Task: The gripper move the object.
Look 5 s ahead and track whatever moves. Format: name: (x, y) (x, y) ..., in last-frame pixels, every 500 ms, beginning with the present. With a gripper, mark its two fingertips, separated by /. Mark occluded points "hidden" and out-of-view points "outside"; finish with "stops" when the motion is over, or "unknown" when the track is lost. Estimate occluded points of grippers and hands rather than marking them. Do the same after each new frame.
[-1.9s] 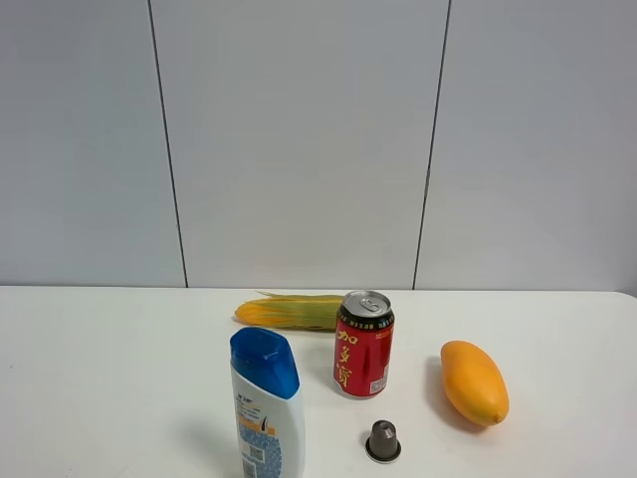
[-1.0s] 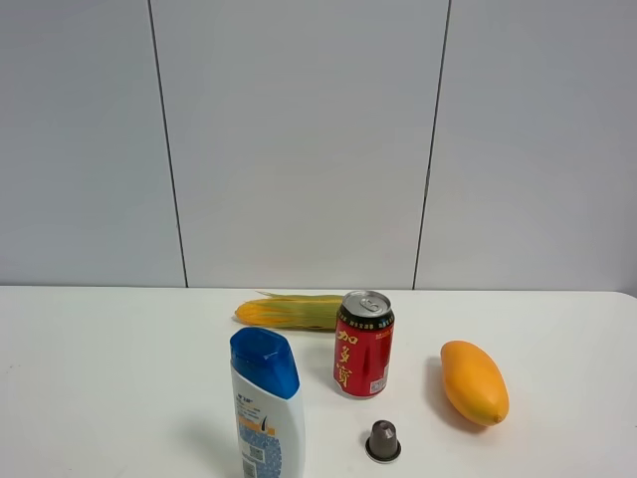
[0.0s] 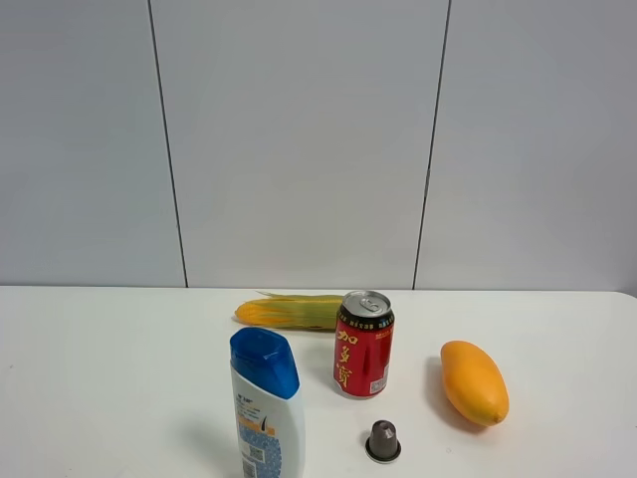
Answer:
black robot gripper: outside outside outside outside outside (30, 181)/(102, 189) (95, 226)/(174, 235) (160, 272)/(247, 281) (190, 307)/(282, 317) (204, 318)/(294, 335) (209, 340)/(297, 361)

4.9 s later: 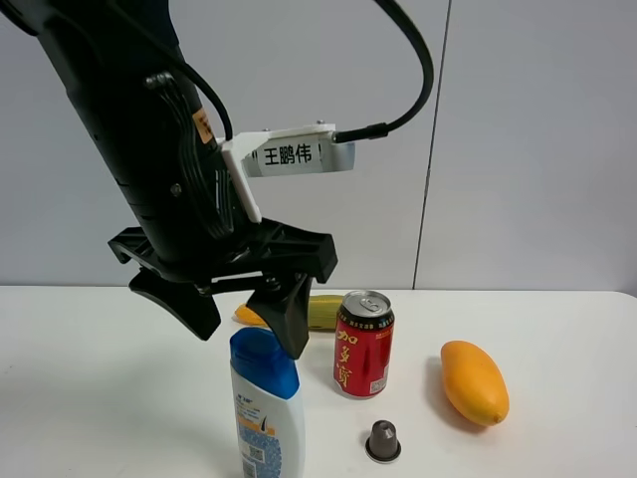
white shampoo bottle with blue cap: (268, 410) (268, 410) (267, 410) (266, 410) (265, 409) (264, 409) (264, 408) (262, 407) (260, 406) (258, 406) (235, 405)
black robot gripper: (208, 337)/(297, 356) (213, 352)/(300, 375) (216, 369)/(301, 394) (216, 384)/(300, 411) (217, 392)/(300, 420) (217, 396)/(300, 425) (217, 398)/(300, 429) (222, 400)/(297, 428) (226, 402)/(294, 427) (224, 402)/(292, 428) (202, 402)/(270, 431)

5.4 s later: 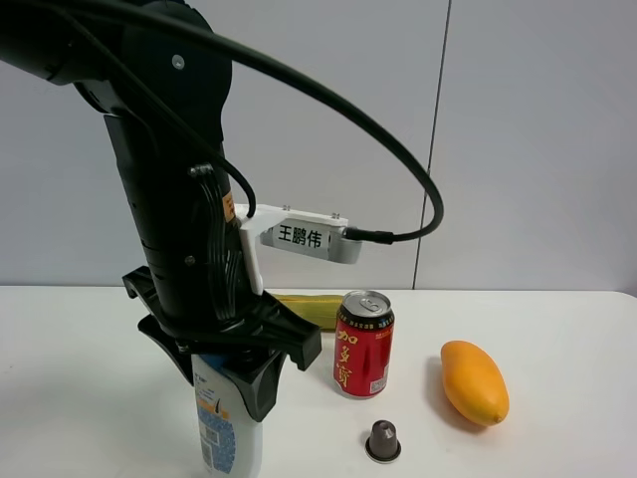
white shampoo bottle with blue cap: (226, 393) (226, 393) (238, 363) (242, 331) (237, 314) (226, 305) (213, 301) (198, 300) (194, 318) (196, 323) (196, 325)
black robot gripper: (196, 386)/(260, 418) (203, 380)/(252, 423) (217, 359)/(251, 392) (219, 331)/(244, 360) (211, 315)/(244, 337) (194, 303)/(253, 303) (180, 300)/(244, 293) (168, 301)/(228, 292) (164, 317)/(222, 310) (165, 322)/(223, 316) (166, 325)/(223, 318)

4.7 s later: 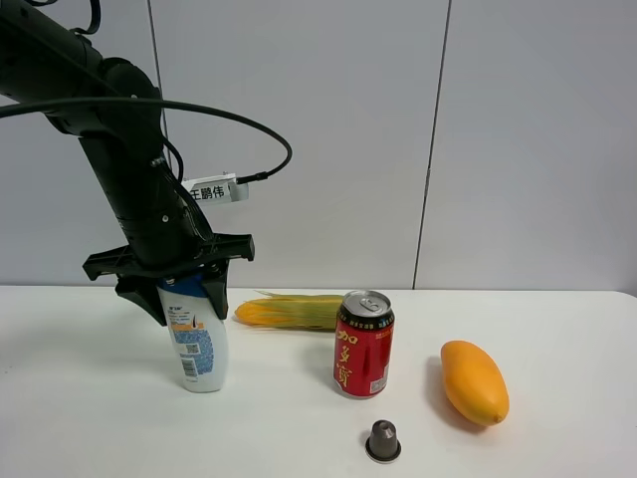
black robot gripper: (165, 325)/(223, 319) (166, 325)/(224, 318) (167, 325)/(225, 318) (165, 325)/(229, 317) (162, 327)/(236, 315) (160, 313)/(241, 298) (162, 271)/(245, 253) (111, 218)/(201, 210) (6, 151)/(105, 157) outside outside

